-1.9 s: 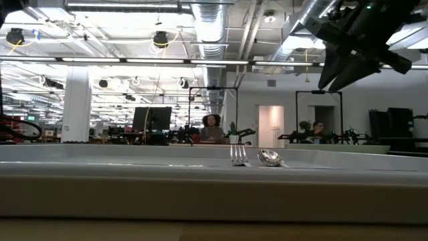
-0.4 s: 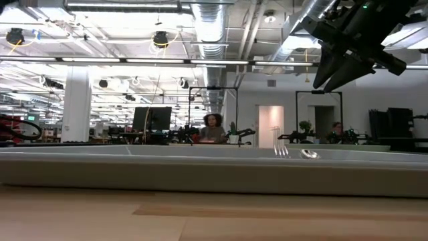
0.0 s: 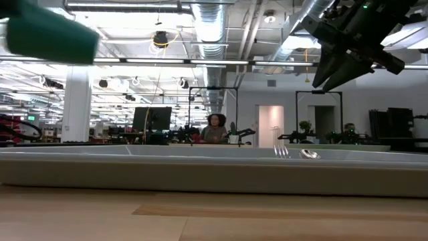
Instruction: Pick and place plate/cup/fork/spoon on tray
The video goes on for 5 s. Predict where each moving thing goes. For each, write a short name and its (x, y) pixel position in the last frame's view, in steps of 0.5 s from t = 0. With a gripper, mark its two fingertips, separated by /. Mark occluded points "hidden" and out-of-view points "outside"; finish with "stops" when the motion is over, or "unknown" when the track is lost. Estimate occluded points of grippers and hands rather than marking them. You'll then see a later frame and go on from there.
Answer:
teal cup: (52, 36) (101, 77) (137, 115) (160, 124) (168, 124) (171, 124) (165, 126) (161, 129) (165, 130) stops
robot's left gripper: (17, 13)/(17, 13) (83, 66)/(83, 66) (125, 105)/(125, 105) (146, 114)/(146, 114) (154, 116)/(154, 116) (155, 115)/(155, 115) (148, 117)/(148, 117) (146, 122)/(145, 122) (153, 122)/(148, 123) (157, 115)/(146, 118) (161, 81)/(155, 85)

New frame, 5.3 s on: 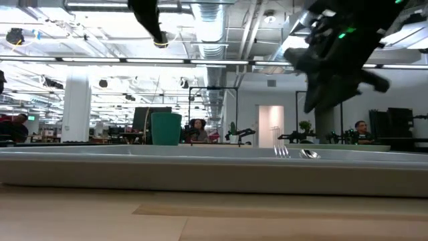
gray tray: (218, 170) (218, 170) (218, 170) (218, 170) (217, 170) (216, 171) (212, 173) stops
metal fork: (282, 153) (282, 153) (282, 153) (282, 153) (278, 153) (271, 153) (243, 153) (230, 153) stops
metal spoon: (310, 155) (310, 155) (310, 155) (310, 155) (306, 155) (299, 155) (270, 155) (256, 155) stops
robot's left gripper: (161, 44)/(159, 40) outside (157, 3)/outside outside (164, 13)/outside (158, 15)/outside (154, 47)/(151, 29) (153, 46)/(153, 28) (92, 71)/(97, 59) (84, 65)/(87, 53) (88, 66)/(91, 54)
robot's right gripper: (301, 112)/(313, 114) (305, 118)/(306, 118) (297, 140)/(297, 139) (356, 128)/(356, 128) (373, 143)/(373, 143) (358, 161)/(358, 161) (333, 163)/(333, 163) (321, 142)/(321, 141) (271, 96)/(272, 96) (193, 79)/(201, 84) (169, 107)/(182, 113)

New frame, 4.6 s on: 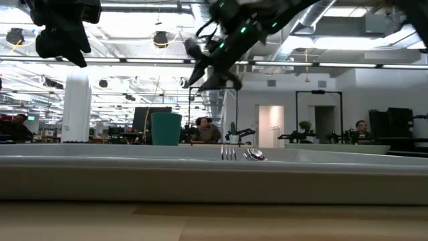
teal cup: (166, 131) (167, 130) (171, 130) (168, 130) (164, 131) (163, 131) (160, 132) (160, 130) (166, 129) (177, 135) (178, 135)
robot's left gripper: (85, 66)/(88, 53) (88, 66)/(91, 55) (90, 66)/(93, 55) (91, 66)/(95, 56) (92, 67)/(96, 57) stops
robot's right gripper: (188, 84)/(198, 91) (169, 109)/(182, 115) (171, 108)/(183, 113) (171, 109)/(183, 113) (173, 107)/(184, 111) (173, 105)/(183, 109) (170, 120)/(180, 123) (175, 123)/(175, 123) (179, 111)/(179, 111) (187, 101)/(188, 101) (173, 91)/(183, 90)

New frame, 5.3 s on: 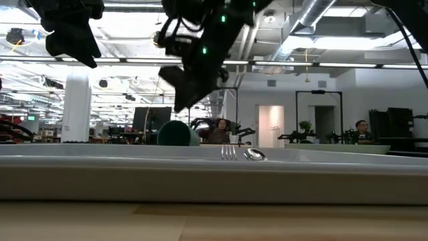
teal cup: (178, 135) (178, 135) (177, 135) (174, 136) (158, 135) (153, 135) (155, 136) (157, 136) (163, 136) (172, 136) (168, 131)
robot's left gripper: (96, 66)/(99, 58) (97, 66)/(100, 58) (98, 66)/(101, 58) (98, 66)/(101, 58) (99, 66)/(103, 58) (105, 96)/(109, 87) (123, 108)/(127, 99) (134, 116)/(138, 107) (143, 128)/(148, 121) (162, 140)/(162, 140) (155, 124)/(155, 124)
robot's right gripper: (174, 109)/(187, 105) (176, 119)/(188, 115) (177, 117)/(188, 112) (170, 119)/(182, 115) (172, 130)/(182, 125) (162, 101)/(172, 100) (158, 84)/(166, 88) (156, 82)/(164, 86) (155, 81)/(162, 86) (156, 82)/(163, 87) (158, 84)/(165, 89)

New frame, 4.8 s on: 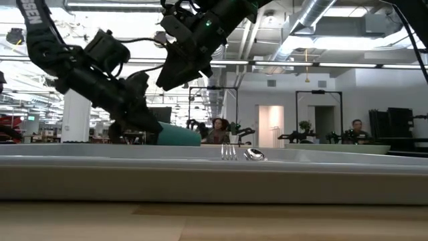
teal cup: (178, 136) (155, 122) (139, 108) (132, 119) (129, 115) (130, 123) (134, 125) (138, 125) (141, 126) (143, 126) (145, 127)
robot's left gripper: (163, 132)/(163, 132) (141, 113)/(141, 113) (121, 97)/(121, 97) (122, 101)/(122, 101) (111, 97)/(111, 97) (113, 105)/(113, 105) (117, 107)/(117, 107) (122, 107)/(122, 107) (118, 118)/(118, 118) (129, 110)/(124, 111) (136, 106)/(121, 109)
robot's right gripper: (157, 83)/(164, 88) (160, 85)/(167, 90) (172, 82)/(179, 86) (177, 86)/(183, 90) (184, 92)/(190, 95) (191, 99)/(197, 102) (208, 111)/(212, 112) (202, 102)/(207, 103) (203, 103)/(208, 103) (203, 102)/(208, 103) (203, 90)/(207, 92)

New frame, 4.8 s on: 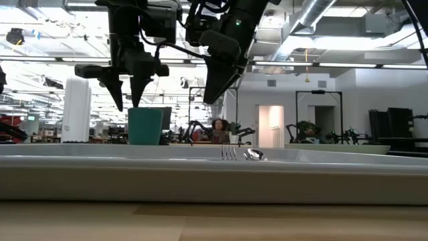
teal cup: (145, 127) (145, 127) (145, 127) (145, 127) (145, 127) (156, 127) (152, 103) (130, 100) (140, 116) (139, 123) (134, 125)
robot's left gripper: (134, 109)/(122, 111) (136, 97)/(123, 100) (129, 60)/(121, 61) outside outside outside (107, 9)/(104, 1) (105, 14)/(103, 9) stops
robot's right gripper: (203, 101)/(208, 102) (201, 48)/(206, 54) outside/(192, 1) (133, 56)/(142, 59) (132, 112)/(141, 110) (146, 119)/(149, 117) (146, 99)/(147, 99) (129, 90)/(129, 90) (138, 103)/(138, 103) (139, 109)/(139, 109) (137, 111)/(137, 111)

